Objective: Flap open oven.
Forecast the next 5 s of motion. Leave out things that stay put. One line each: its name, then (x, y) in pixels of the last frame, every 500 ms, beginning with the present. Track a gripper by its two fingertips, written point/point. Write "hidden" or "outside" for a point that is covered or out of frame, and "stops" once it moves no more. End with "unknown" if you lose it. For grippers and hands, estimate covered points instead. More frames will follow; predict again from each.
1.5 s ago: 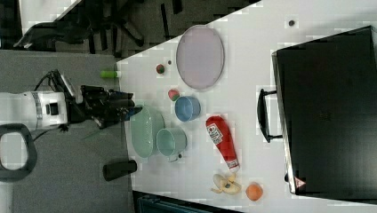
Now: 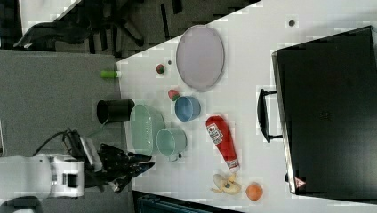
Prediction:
oven door with black handle: (278, 115) (278, 115) (278, 115) (278, 115) (278, 115) (278, 115) (278, 115) (273, 115) (267, 114) stops
black robot gripper: (154, 164)/(151, 157) (185, 148)/(182, 143) (214, 135)/(210, 132) (238, 129)/(236, 126) (262, 123)/(261, 120) (277, 118)/(277, 115) (276, 116)/(276, 113) (267, 117)/(267, 114) (255, 118)/(255, 115) (252, 119)/(252, 116) (255, 119)/(255, 117)

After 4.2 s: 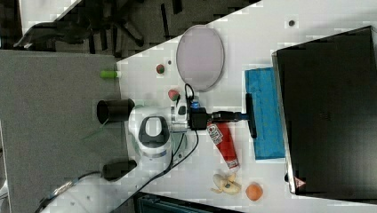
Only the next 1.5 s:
black robot gripper: (250, 118)/(250, 115) (253, 119)/(253, 116) (248, 119)/(248, 116) (216, 116)/(216, 113)

